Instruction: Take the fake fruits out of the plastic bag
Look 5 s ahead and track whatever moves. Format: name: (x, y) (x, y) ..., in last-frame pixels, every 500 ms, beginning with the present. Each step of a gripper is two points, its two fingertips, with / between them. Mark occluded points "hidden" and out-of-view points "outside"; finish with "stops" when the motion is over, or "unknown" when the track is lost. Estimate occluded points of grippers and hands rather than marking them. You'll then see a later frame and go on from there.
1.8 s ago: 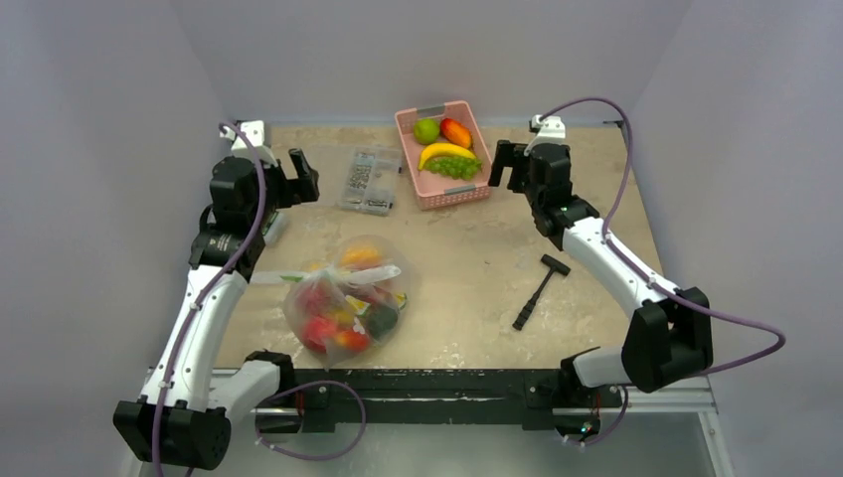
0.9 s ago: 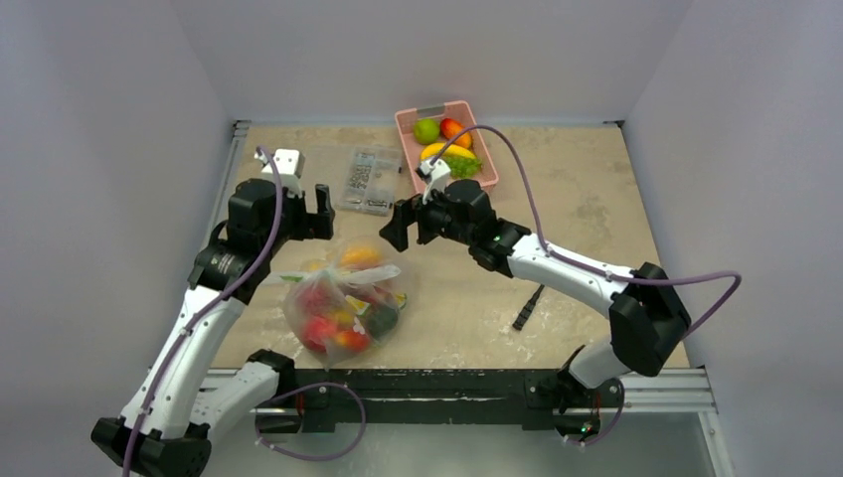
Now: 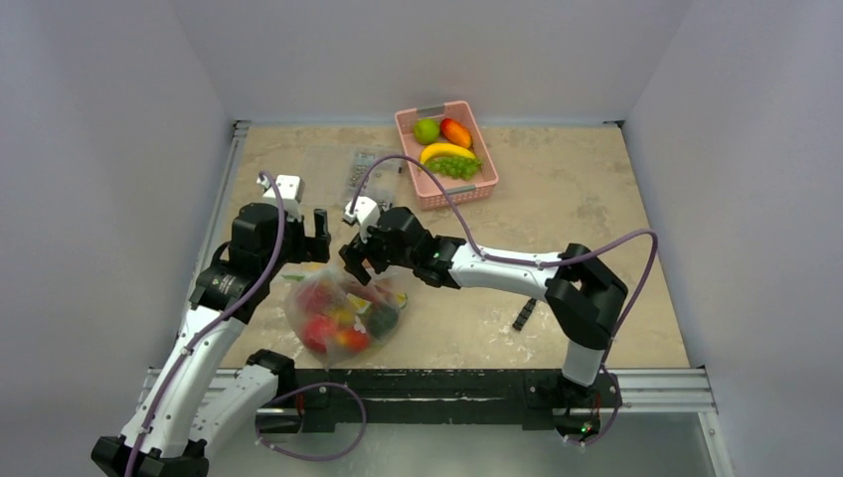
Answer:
clear plastic bag of fake fruits: (345, 300) (357, 296) (364, 295) (366, 299) (370, 302) (371, 301) (371, 300) (371, 299) (371, 296) (377, 287) (378, 282)
robot's left gripper: (287, 232)/(328, 236) (291, 233)/(331, 238) (327, 245)/(359, 255) (359, 267)/(365, 270) (359, 264)/(359, 264) (354, 260)/(354, 260) (353, 260)/(353, 260) (352, 260)/(352, 260) (351, 259)/(351, 259) (339, 250)/(339, 250) (339, 250)/(339, 250)
robot's right gripper: (346, 265)/(365, 240) (371, 253)/(372, 252) (382, 247)/(382, 247) (383, 247)/(383, 247) (368, 256)/(388, 238) (368, 255)/(381, 242) (372, 256)/(389, 238) (380, 248)/(396, 233) (383, 245)/(383, 245) (434, 241)/(434, 241) (423, 235)/(442, 228)

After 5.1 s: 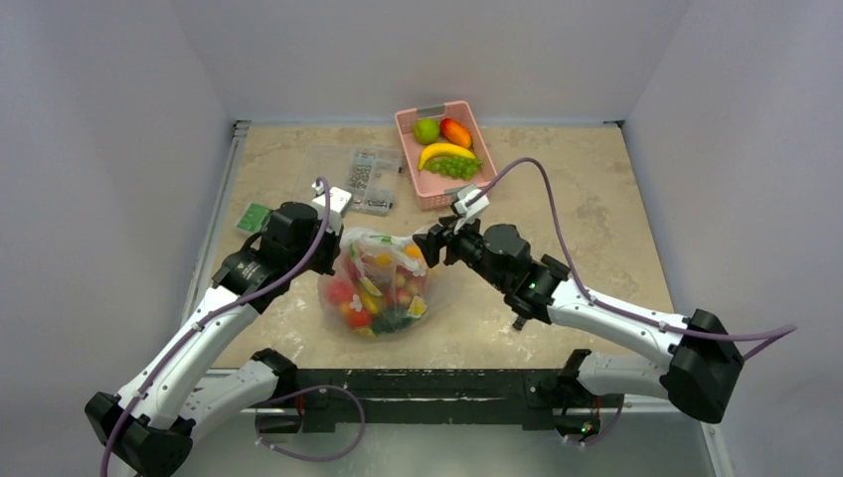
clear plastic bag of fake fruits: (377, 282) (377, 282) (377, 282) (379, 277) (376, 284) (380, 287) (379, 287) (380, 284) (352, 269) (349, 266) (358, 268)
robot's left gripper: (338, 250)/(338, 250) (338, 250)/(338, 250) (338, 250)/(338, 250) (327, 245)/(327, 245) (320, 240)/(356, 259) (374, 249)/(404, 285) (390, 262)/(419, 299) (350, 263)/(364, 272) (286, 224)/(286, 224) (270, 244)/(270, 244) (328, 291)/(328, 291)
robot's right gripper: (414, 236)/(435, 221) (379, 243)/(395, 221) (384, 237)/(386, 236) (437, 241)/(437, 241) (424, 238)/(424, 238) (421, 236)/(421, 236) (422, 236)/(422, 236) (421, 239)/(421, 239) (403, 216)/(403, 216) (362, 165)/(362, 165) (376, 206)/(397, 203)

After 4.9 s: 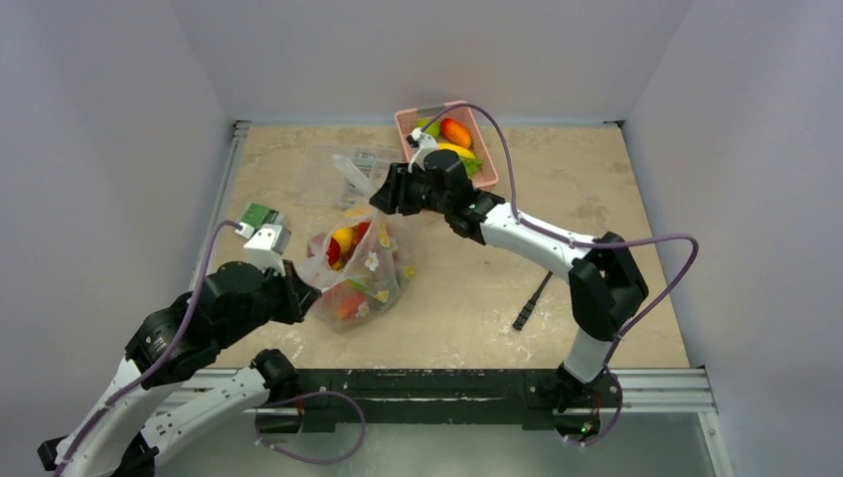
robot's left gripper: (320, 292)/(320, 292) (342, 293)/(342, 293) (345, 294)/(345, 294) (308, 273)/(338, 279) (279, 216)/(320, 221) (307, 266)/(307, 266) (291, 293)/(313, 294) (271, 219)/(312, 231) (315, 224)/(315, 224) (290, 182)/(290, 182) (287, 186)/(287, 186)
robot's right gripper: (371, 200)/(383, 198) (374, 211)/(405, 208) (372, 240)/(394, 241) (372, 247)/(372, 247) (371, 241)/(371, 241) (373, 238)/(373, 238) (373, 217)/(373, 217) (372, 224)/(372, 224) (369, 222)/(369, 222) (365, 207)/(365, 207) (366, 214)/(392, 194)

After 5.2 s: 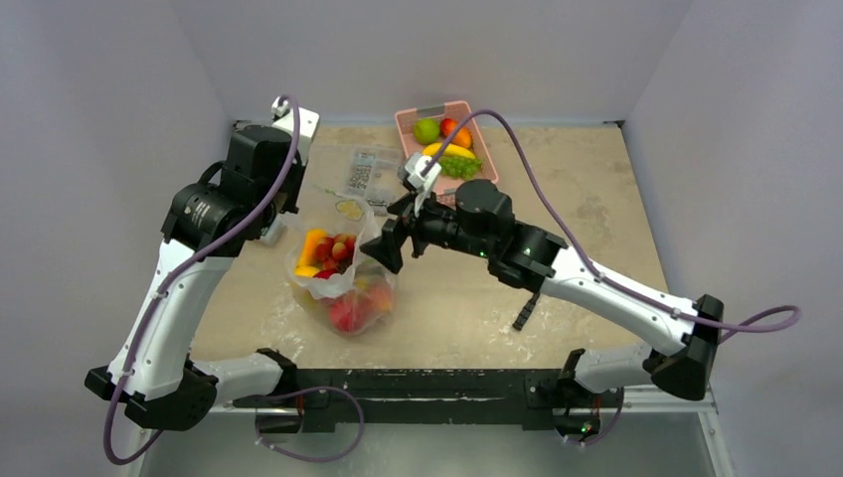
robot's left gripper: (285, 185)/(285, 185) (285, 185)/(285, 185) (275, 175)/(275, 175) (256, 169)/(302, 180) (229, 262)/(278, 254) (247, 278)/(285, 272) (271, 269)/(309, 268) (262, 214)/(262, 214) (224, 189)/(275, 197) (204, 280)/(253, 269) (288, 302)/(323, 291)
robot's right gripper: (360, 246)/(384, 210) (325, 327)/(329, 279) (353, 345)/(353, 345) (364, 350)/(364, 350) (356, 351)/(356, 351) (357, 347)/(357, 347) (358, 344)/(358, 344) (363, 341)/(363, 341) stops

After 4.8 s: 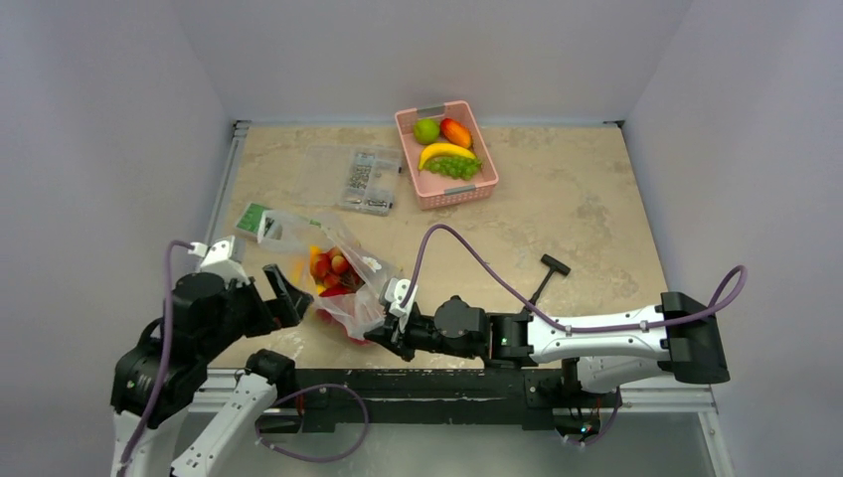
robot's left gripper: (272, 305)/(309, 297) (304, 286)/(329, 276) (309, 254)/(309, 254) (289, 230)/(289, 230) (295, 253)/(295, 253) (298, 256)/(298, 256) (289, 249)/(289, 249) (286, 246)/(286, 246) stops
robot's right gripper: (364, 335)/(364, 335) (365, 336)/(365, 336) (360, 310)/(360, 310) (356, 322)/(356, 322) (361, 399)/(361, 372) (350, 347)/(365, 303) (356, 295)/(373, 270) (321, 286)/(334, 272) (348, 231)/(360, 221) (330, 218)/(356, 196) (331, 215)/(353, 200)

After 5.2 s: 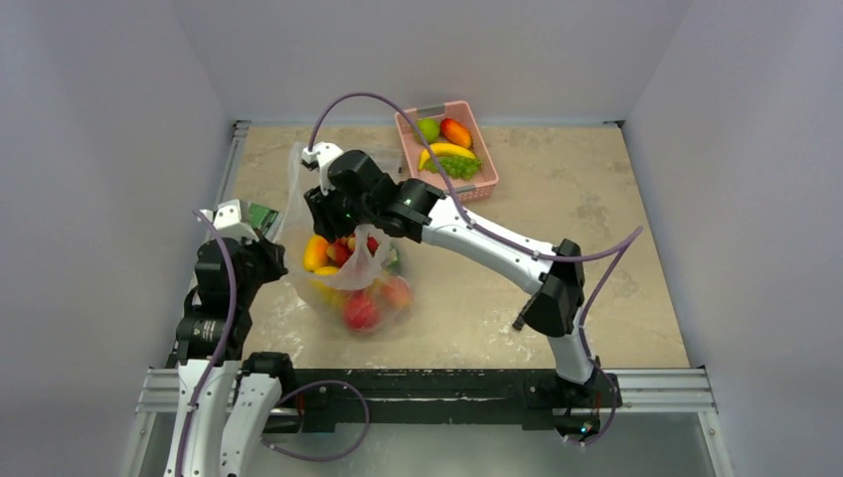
robot's left gripper: (281, 247)/(281, 247) (290, 261)/(290, 261) (296, 265)/(296, 265) (294, 264)/(294, 264) (296, 267)/(296, 267) (298, 263)/(298, 263) (277, 280)/(310, 261) (318, 332)/(335, 299) (333, 315)/(347, 290) (327, 312)/(343, 290) (350, 313)/(350, 313)
robot's right gripper: (317, 226)/(328, 218) (378, 295)/(385, 290) (357, 293)/(374, 279) (346, 311)/(352, 302) (366, 355)/(367, 352) (343, 336)/(355, 312) (338, 329)/(352, 304) (352, 335)/(355, 325) (346, 339)/(349, 329) (346, 340)/(349, 331) (347, 335)/(352, 323)

